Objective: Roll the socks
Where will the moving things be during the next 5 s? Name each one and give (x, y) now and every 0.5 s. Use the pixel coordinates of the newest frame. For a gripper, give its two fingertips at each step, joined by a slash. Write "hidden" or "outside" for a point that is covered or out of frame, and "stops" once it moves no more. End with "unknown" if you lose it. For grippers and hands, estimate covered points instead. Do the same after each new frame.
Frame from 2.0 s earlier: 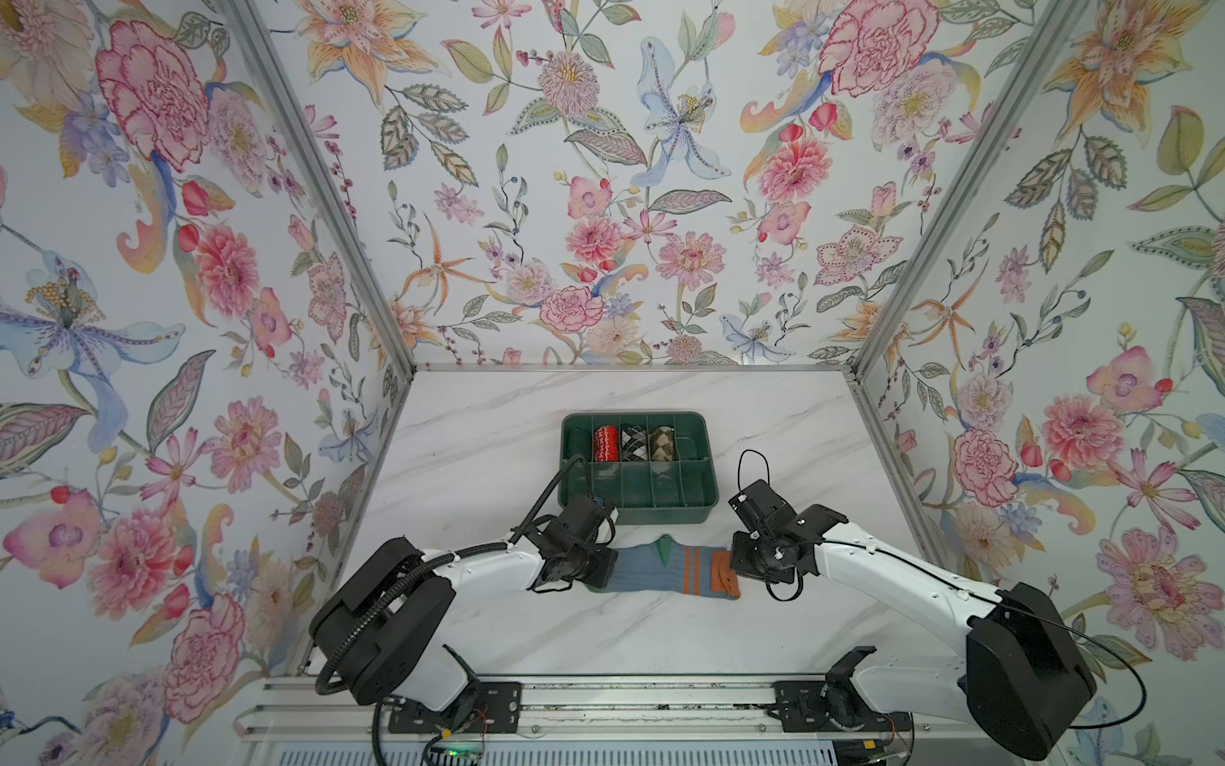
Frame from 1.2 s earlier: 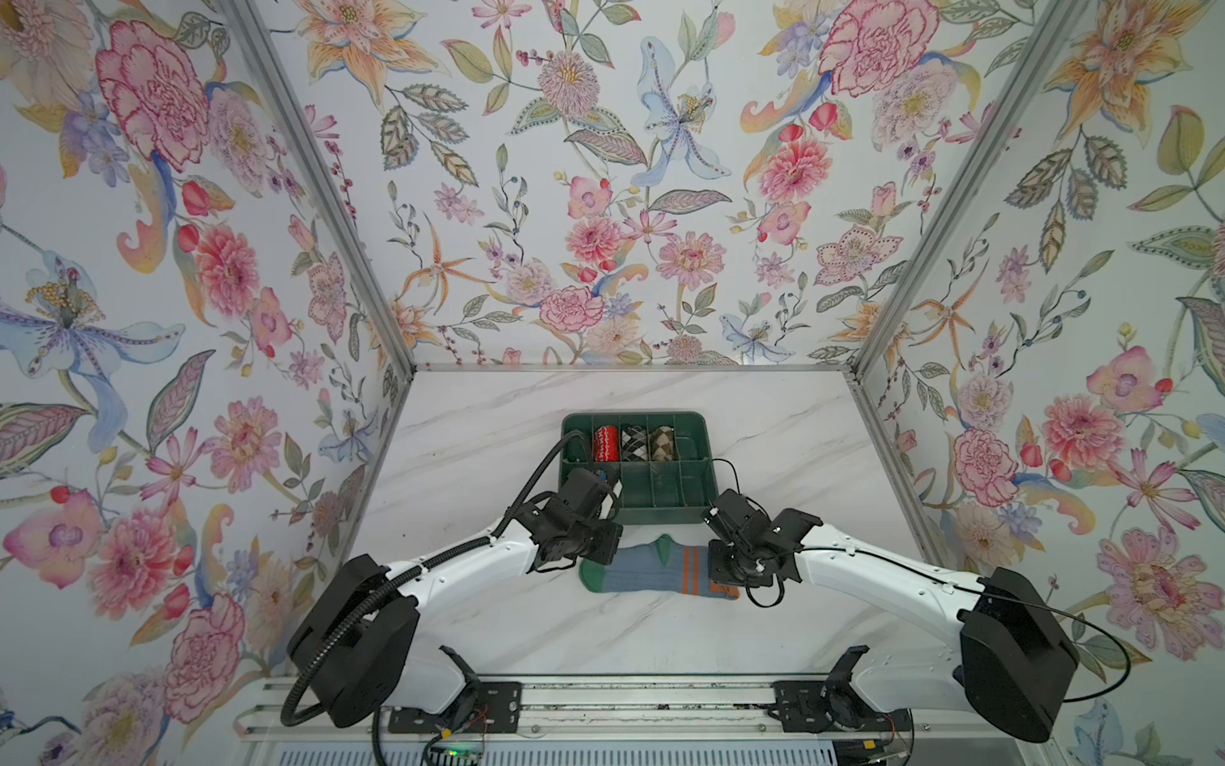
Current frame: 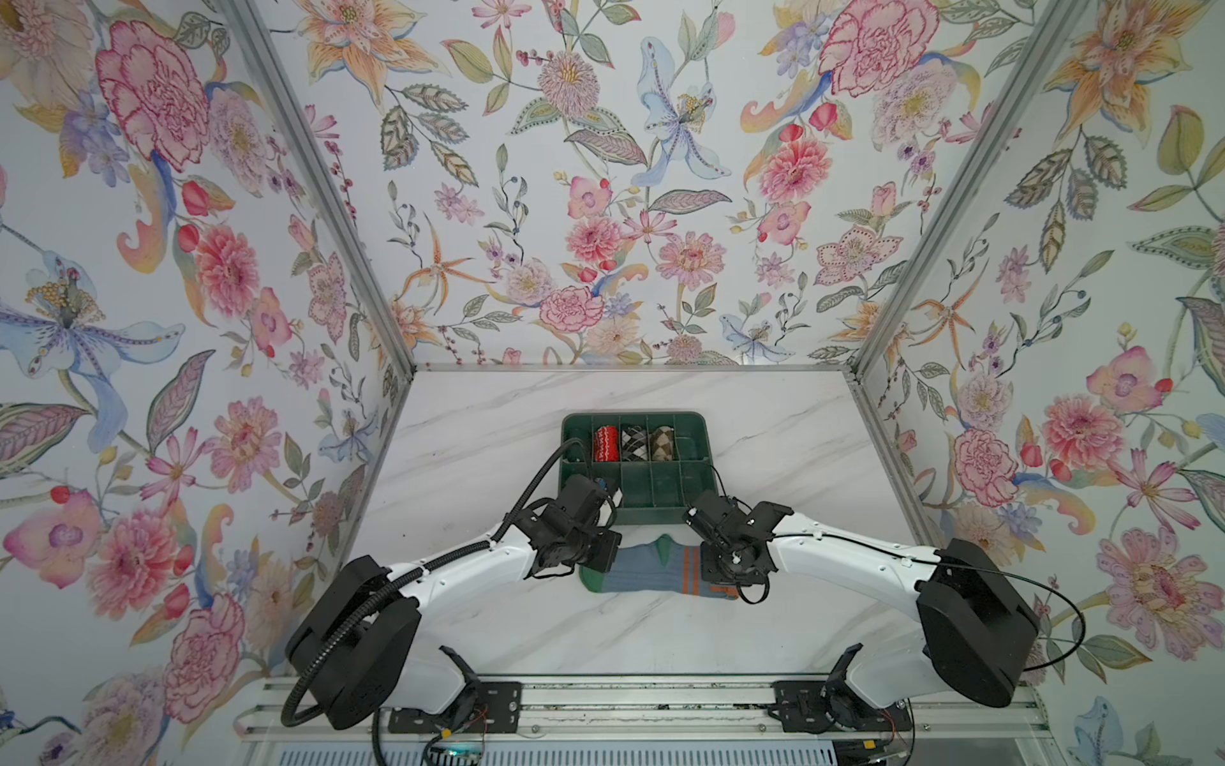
robot's left gripper: (614, 550)/(614, 551) (615, 550)/(616, 550) (616, 551)/(616, 551) (615, 554)/(615, 554) (614, 555)/(615, 556) (614, 556)/(615, 556) (614, 557)/(614, 557) (614, 557)/(614, 557) (617, 557)/(618, 558) (627, 540)/(627, 541) (656, 534)/(656, 534)

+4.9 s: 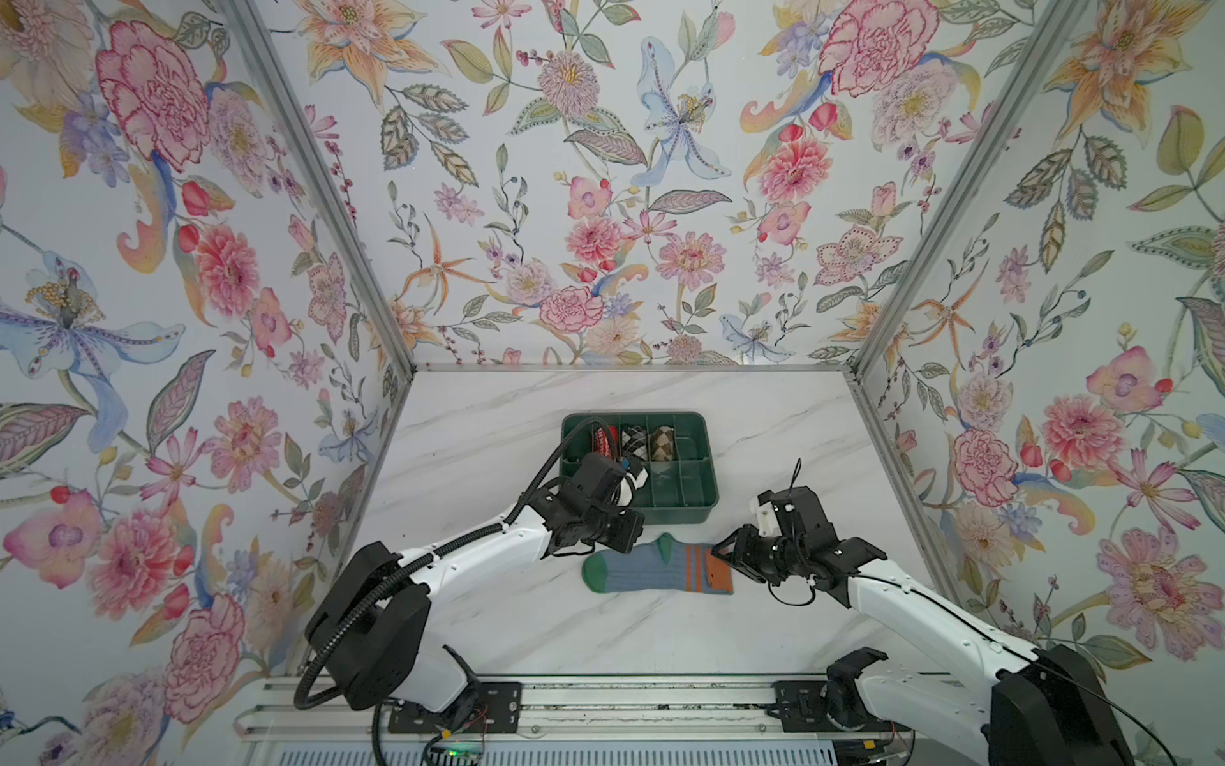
robot's left gripper: (641, 532)/(642, 532) (703, 562)/(704, 562) (720, 570)/(720, 571) (717, 566)/(718, 566) (712, 569)/(712, 570) (710, 571)/(711, 571) (711, 570)/(712, 570) (710, 570)/(710, 570) (707, 570)/(707, 570) (695, 571)/(695, 571) (694, 572)/(694, 573)
robot's right gripper: (712, 551)/(723, 558) (746, 573)/(752, 578) (748, 578)/(754, 582) (748, 578)/(754, 582) (745, 572)/(752, 576) (740, 573)/(747, 576) (732, 572)/(739, 575) (728, 566)/(734, 569) (715, 557)/(720, 560) (707, 560)/(711, 563) (700, 561)/(705, 565)

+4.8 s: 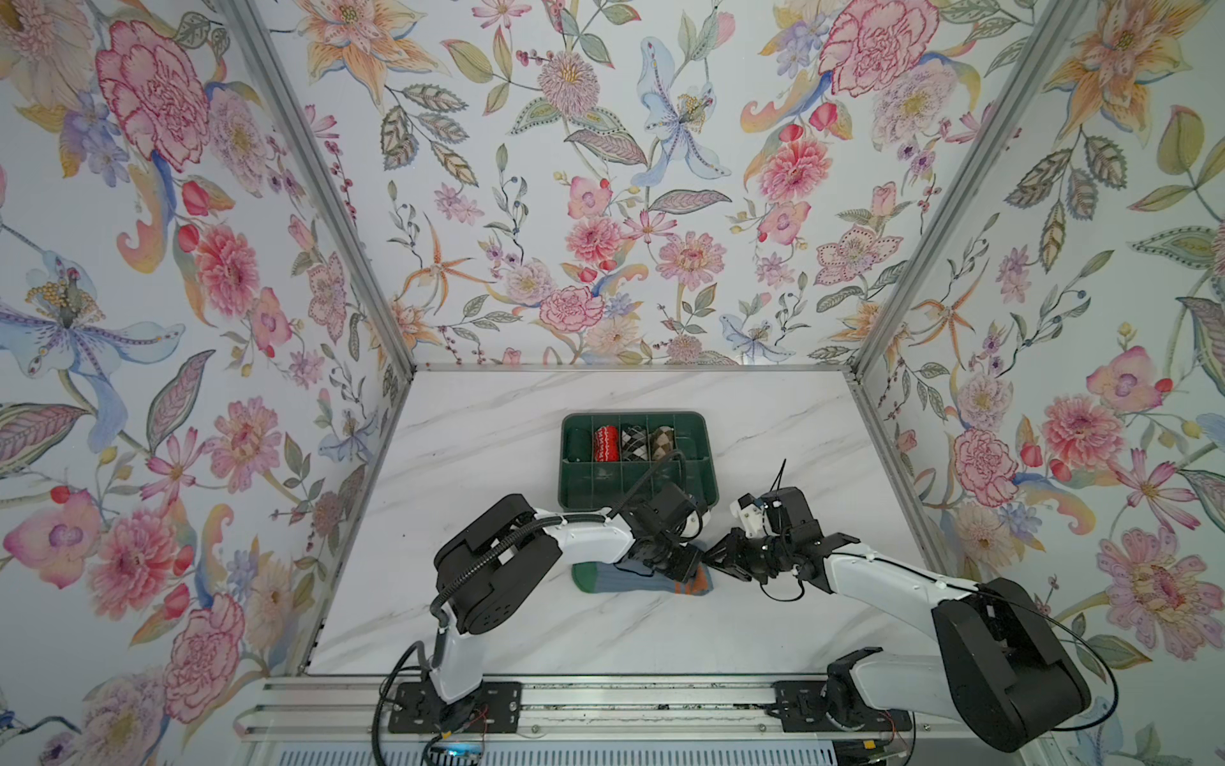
robot's left gripper: (696, 572)/(696, 572) (692, 572)/(693, 573) (685, 569)/(687, 569) (670, 564)/(677, 567) (676, 565)/(677, 565) (687, 567)/(688, 567) stops
robot's right gripper: (701, 559)/(706, 562) (697, 565)/(703, 569) (687, 566)/(692, 568) (680, 573)/(683, 574) (686, 564)/(689, 565) (696, 560)/(707, 564) (703, 562)/(718, 569) (710, 558)/(725, 565) (715, 574)/(725, 580) (712, 569)/(721, 575) (708, 569)/(716, 574)

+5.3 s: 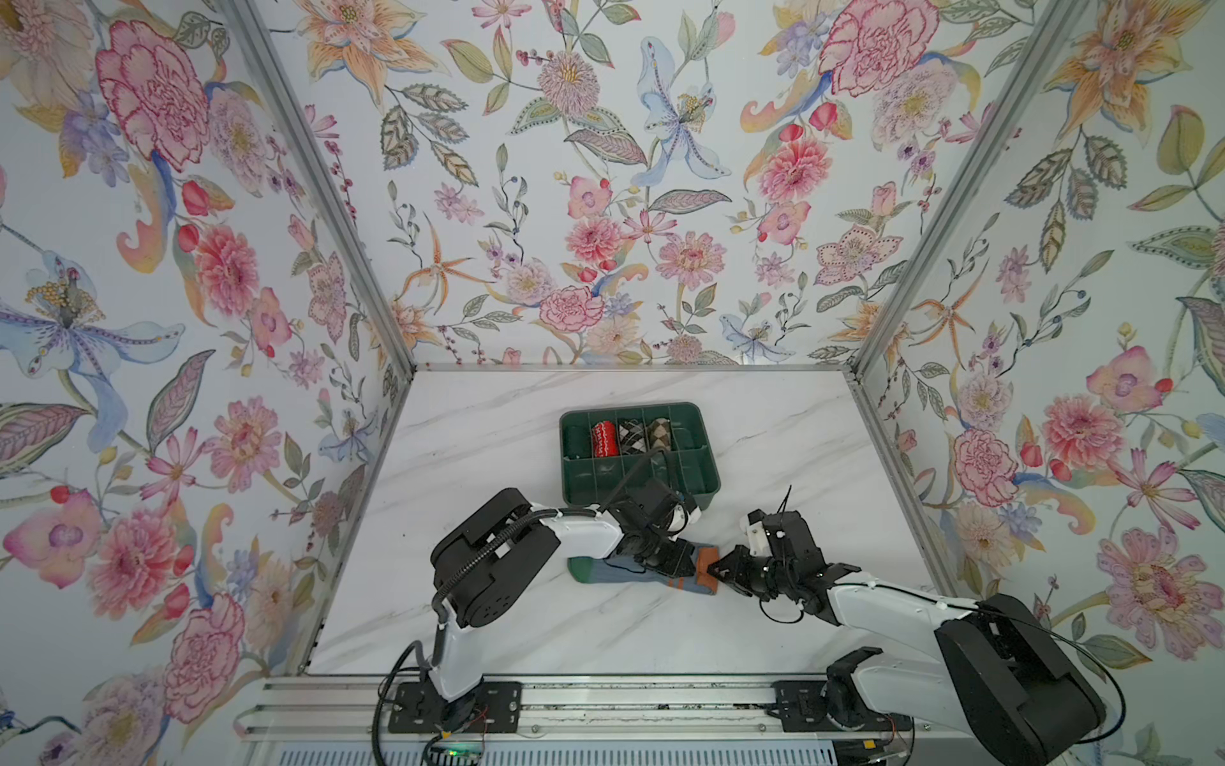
robot's left gripper: (694, 574)/(694, 574) (683, 555)/(683, 555) (639, 555)/(639, 555) (615, 546)/(616, 546) (599, 550)/(599, 550) (597, 556)/(597, 556) (607, 551)/(607, 551) (606, 540)/(608, 540) (678, 559)/(691, 567) (704, 559)/(719, 567) (701, 569)/(718, 577)
robot's right gripper: (708, 570)/(711, 572) (716, 564)/(717, 564) (723, 560)/(725, 560) (730, 568)/(731, 567) (707, 568)/(709, 568) (687, 576)/(701, 570) (685, 578)/(705, 570) (687, 545)/(713, 544) (741, 544)/(768, 551) (763, 547)/(788, 556) (762, 545)/(787, 554)

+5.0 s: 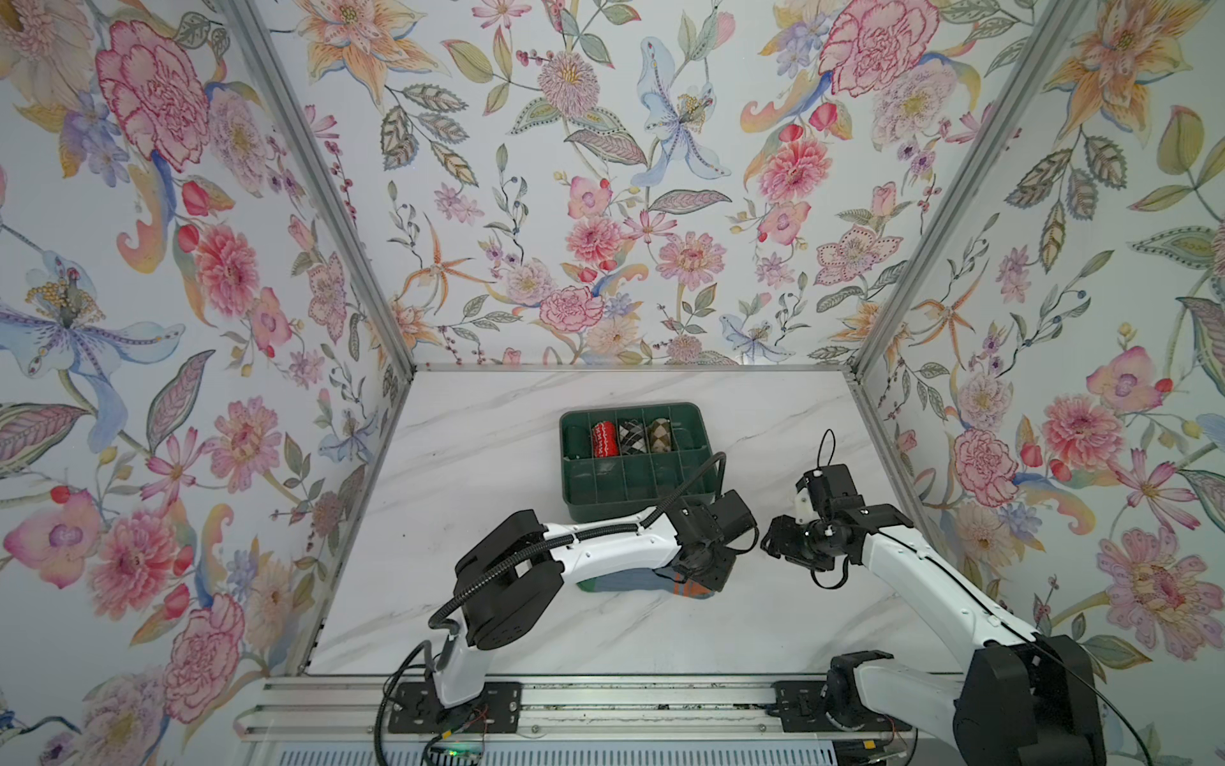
robot's left gripper: (701, 569)/(718, 577) (699, 571)/(714, 578) (697, 576)/(709, 582) (685, 576)/(690, 578) (683, 578)/(686, 578) (683, 576)/(685, 576) (670, 573)/(673, 573) (672, 575)/(676, 575) (681, 568)/(685, 568) (692, 566)/(695, 566) (690, 568)/(695, 567)
robot's right gripper: (762, 545)/(787, 554) (759, 546)/(783, 554) (756, 544)/(781, 552) (751, 545)/(773, 552) (737, 568)/(749, 575) (722, 572)/(732, 580) (708, 576)/(718, 585) stops

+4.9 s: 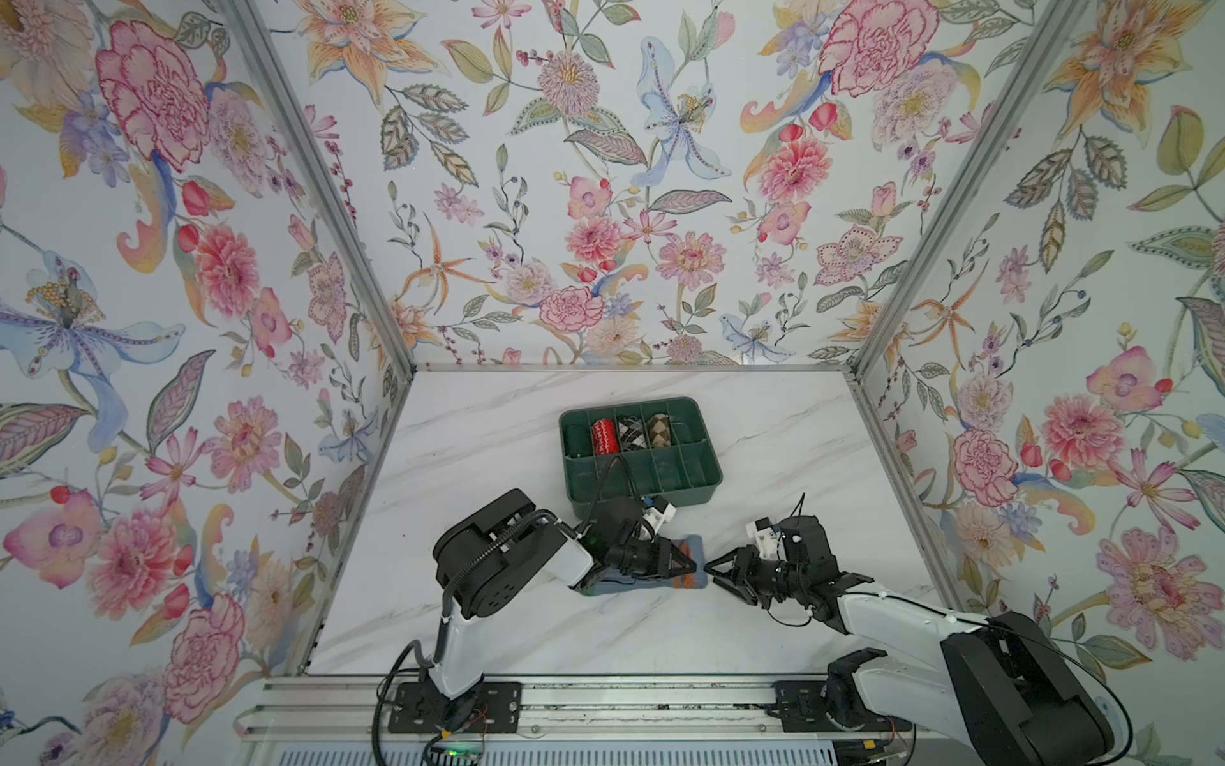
blue sock with green toe and orange cuff: (641, 565) (643, 564) (643, 563) (643, 563) (645, 562) (650, 561) (654, 561) (648, 562) (636, 564) (622, 568) (617, 569)
robot's left gripper: (691, 569)/(695, 568) (692, 568)/(698, 567) (693, 568)/(699, 568) (692, 568)/(698, 568) (681, 567)/(691, 567) (660, 561)/(670, 562) (639, 563)/(648, 564) (633, 555)/(643, 556) (611, 569)/(621, 569) stops
robot's right gripper: (705, 568)/(713, 578) (706, 570)/(714, 579) (701, 563)/(708, 572) (700, 565)/(702, 567) (701, 564)/(701, 564) (708, 561)/(709, 561) (710, 560)/(711, 560) (705, 558)/(707, 558) (688, 555)/(689, 555) (669, 565)/(676, 563) (656, 572)/(676, 566)

